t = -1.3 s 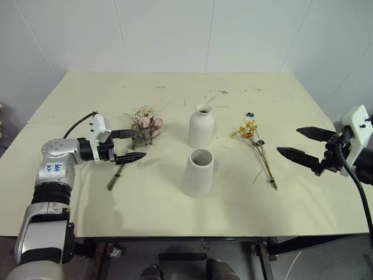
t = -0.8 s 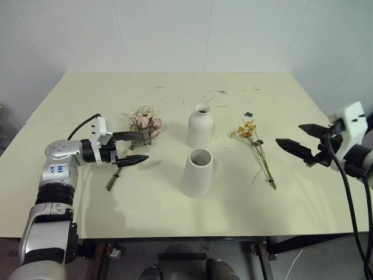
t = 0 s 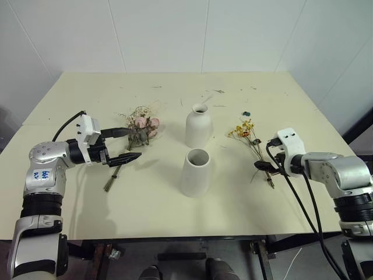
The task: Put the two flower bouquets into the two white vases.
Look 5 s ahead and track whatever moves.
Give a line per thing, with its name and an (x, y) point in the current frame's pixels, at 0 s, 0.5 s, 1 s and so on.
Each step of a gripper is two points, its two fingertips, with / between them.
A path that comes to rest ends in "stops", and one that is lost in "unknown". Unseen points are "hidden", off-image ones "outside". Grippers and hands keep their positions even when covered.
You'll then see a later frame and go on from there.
yellow flower bouquet: (253, 146) (253, 145) (260, 94) (241, 47) (228, 20) (202, 26) (177, 41) (171, 50) (174, 59) (185, 79) (189, 87)
pink rose bouquet: (133, 141) (133, 141) (132, 141) (130, 142) (127, 142) (124, 142) (123, 143) (122, 143) (122, 143) (124, 143) (127, 142)
left gripper: (133, 131)/(142, 154) (133, 130)/(142, 153) (137, 127)/(145, 151) (141, 126)/(149, 150) (143, 126)/(150, 150) (141, 126)/(150, 150) (140, 126)/(149, 150) (139, 126)/(148, 149) (136, 124)/(146, 148) (138, 122)/(147, 146) (136, 120)/(148, 139)
right gripper: (259, 163)/(254, 164) (261, 160)/(258, 161) (270, 117)/(267, 118) (249, 75)/(247, 77) (230, 50)/(227, 51) (206, 57)/(203, 59) (186, 72)/(182, 74) (182, 81)/(179, 82) (185, 87)/(181, 89) (202, 88)/(187, 100) (225, 105)/(208, 124)

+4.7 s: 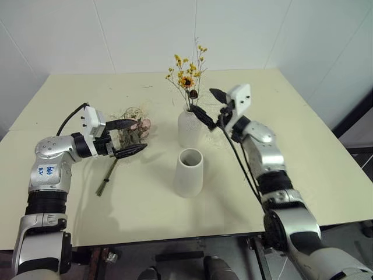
yellow flower bouquet: (188, 87) (191, 88) (195, 88) (197, 88) (198, 88) (200, 88) stops
pink rose bouquet: (125, 142) (129, 142) (132, 141) (132, 141) (131, 120) (127, 67) (124, 15) (169, 26) (202, 32) (210, 58) (223, 80)
left gripper: (138, 121)/(148, 145) (132, 124)/(145, 141) (127, 140)/(138, 149) (131, 157)/(135, 158) (132, 144)/(136, 144) (135, 99)/(139, 100) (138, 54)/(142, 55) (184, 79)/(186, 81) (213, 90)/(214, 93) (211, 115)/(213, 118) (214, 132)/(216, 140)
right gripper: (209, 89)/(190, 105) (228, 117)/(215, 139) (233, 132)/(226, 160) (237, 127)/(229, 154) (242, 124)/(231, 151) (248, 123)/(236, 150) (254, 122)/(241, 148) (255, 143)/(248, 173) (259, 139)/(249, 167) (256, 141)/(245, 169) (257, 141)/(245, 167)

